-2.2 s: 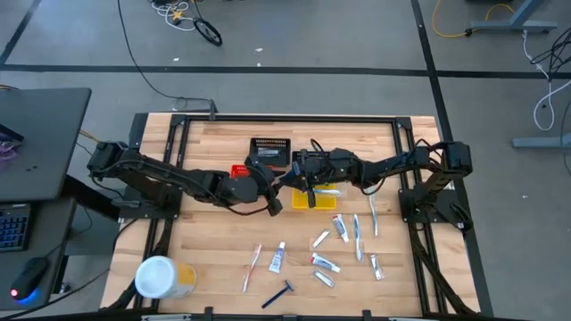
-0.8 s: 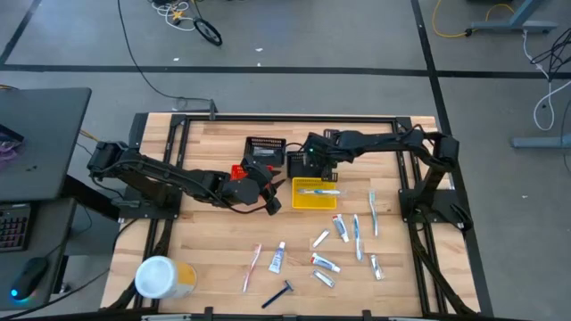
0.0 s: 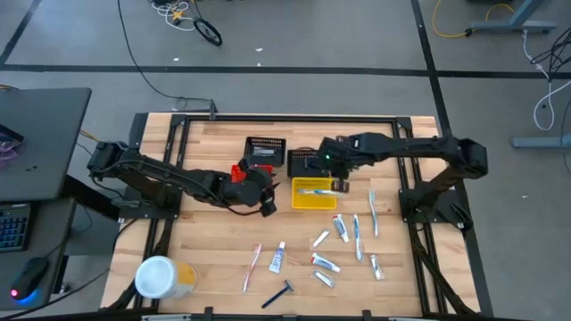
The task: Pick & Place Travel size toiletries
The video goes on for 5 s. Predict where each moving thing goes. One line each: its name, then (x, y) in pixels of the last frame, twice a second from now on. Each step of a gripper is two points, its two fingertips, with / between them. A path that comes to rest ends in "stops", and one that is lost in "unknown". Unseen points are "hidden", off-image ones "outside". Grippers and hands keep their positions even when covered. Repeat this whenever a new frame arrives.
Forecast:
wrapped blue toothbrush: (374, 213) (374, 213) (374, 213) (374, 213) (374, 213) (374, 213) (374, 213) (374, 213) (375, 213) (381, 210) (369, 193)
robot's left gripper: (276, 175)/(280, 182) (273, 184)/(275, 192) (272, 186)/(274, 194) (254, 171)/(256, 178) (246, 144)/(249, 150) (249, 133)/(253, 139) (249, 129)/(253, 136) stops
robot's right gripper: (333, 173)/(334, 167) (344, 201)/(344, 196) (362, 210)/(365, 206) (380, 217)/(385, 213) (382, 213)/(385, 209) (380, 210)/(384, 206) (380, 214)/(384, 210) (370, 213)/(375, 210) (373, 216)/(378, 214) (380, 213)/(381, 213) (364, 200)/(365, 199)

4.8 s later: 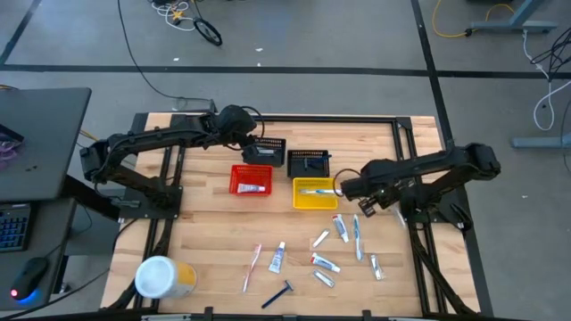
wrapped blue toothbrush: (389, 204) (344, 182) (323, 182) (320, 189) stops
robot's left gripper: (253, 129)/(257, 136) (254, 129)/(257, 135) (254, 128)/(258, 135) (254, 128)/(258, 135) (255, 130)/(259, 137) (261, 160)/(263, 166) (266, 206)/(269, 213) (281, 245)/(284, 256) (278, 239)/(283, 250) (281, 240)/(283, 244) (281, 226)/(284, 230)
robot's right gripper: (391, 203)/(392, 202) (335, 187)/(335, 186) (326, 194)/(326, 193) (324, 191)/(324, 186) (324, 193)/(324, 187) (317, 206)/(317, 200) (312, 233)/(311, 227) (320, 250)/(318, 244) stops

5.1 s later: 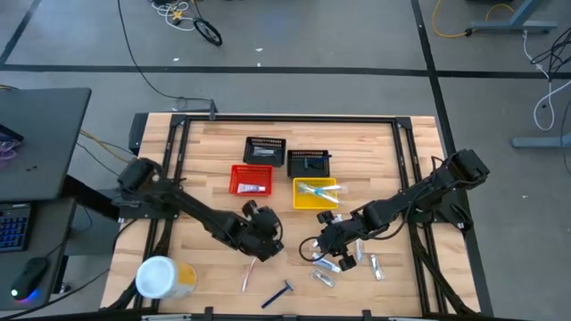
robot's left gripper: (277, 218)/(280, 222) (256, 168)/(261, 170) (245, 166)/(250, 168) (241, 166)/(250, 170) (254, 174)/(262, 182) (255, 172)/(262, 181) (254, 157)/(260, 167) (255, 152)/(259, 163) (253, 139)/(258, 149) (257, 141)/(263, 150) (263, 159)/(270, 168)
robot's right gripper: (321, 252)/(319, 246) (320, 252)/(318, 246) (308, 234)/(306, 228) (307, 236)/(305, 230) (306, 233)/(305, 227) (306, 225)/(305, 219) (304, 206)/(304, 200) (302, 189)/(302, 183) (300, 174)/(301, 168) (316, 217)/(315, 212) (319, 243)/(317, 237)

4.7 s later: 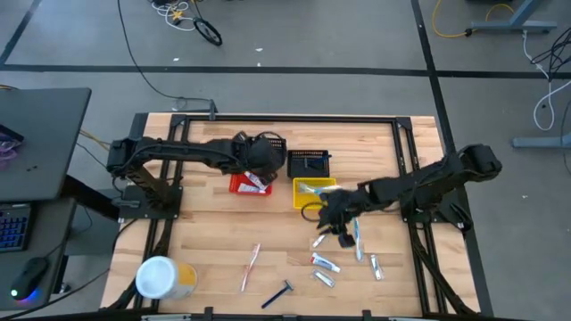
small silver nail clipper: (321, 238) (321, 238) (321, 238) (321, 238) (313, 236) (294, 197) (292, 189) (290, 188) (288, 186) (285, 183) (285, 181)
robot's left gripper: (261, 150)/(267, 159) (264, 165)/(271, 173) (264, 166)/(272, 175) (264, 166)/(271, 175) (259, 163)/(266, 173) (251, 165)/(258, 175) (280, 184)/(284, 192) (278, 179)/(282, 186) stops
robot's right gripper: (320, 235)/(317, 229) (319, 244)/(317, 238) (322, 240)/(320, 235) (326, 239)/(323, 234) (319, 240)/(318, 237) (292, 194)/(292, 191) (294, 190)/(295, 187) (291, 189)/(292, 186) (289, 186)/(290, 183) stops

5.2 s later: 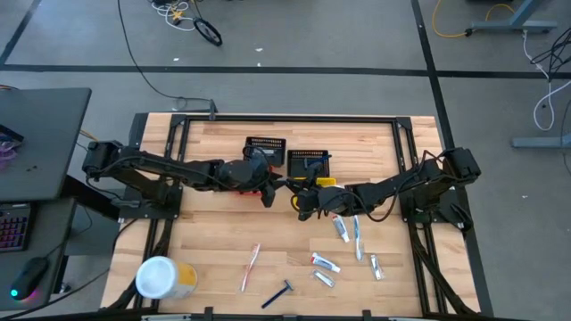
small silver nail clipper: (285, 181) (284, 179) hidden hidden (259, 154) stops
robot's left gripper: (282, 177)/(286, 182) (284, 177)/(284, 178) (268, 155)/(269, 156) (266, 147)/(268, 148) (263, 142)/(267, 146) (281, 157)/(285, 164) (282, 219)/(283, 228) (284, 258)/(285, 267) (280, 276)/(282, 287) (273, 291)/(277, 300) (267, 295)/(270, 304)
robot's right gripper: (287, 183)/(288, 180) (287, 180)/(288, 177) (289, 178)/(291, 172) (289, 186)/(291, 181) (288, 193)/(288, 187) (288, 205)/(288, 199) (306, 206)/(306, 200) (292, 204)/(292, 198) stops

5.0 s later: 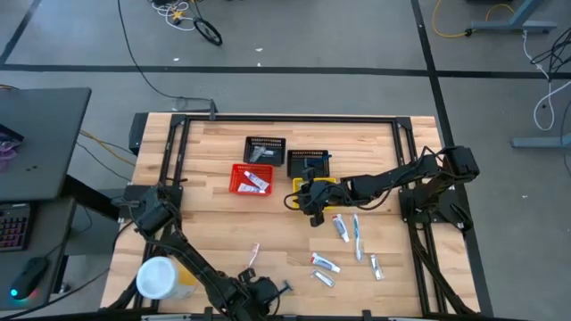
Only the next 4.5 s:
blue disposable razor: (278, 294) (279, 288) (281, 251) (285, 219) (303, 201) (308, 196) (307, 194) (308, 194) (309, 194) (313, 192)
robot's left gripper: (267, 295)/(270, 304) (270, 288)/(271, 290) (271, 255)/(272, 257) (273, 216)/(273, 217) (292, 194)/(292, 196) (298, 191)/(298, 192) (299, 190)/(299, 192) (304, 191)/(304, 193) (303, 189)/(303, 194) (302, 184)/(303, 194)
robot's right gripper: (293, 200)/(292, 194) (286, 200)/(285, 194) (305, 188)/(304, 183) (324, 186)/(324, 179) (311, 206)/(310, 199) (305, 195)/(306, 189) (307, 192)/(308, 187) (309, 190)/(310, 186) (309, 190)/(309, 188) (319, 178)/(319, 176)

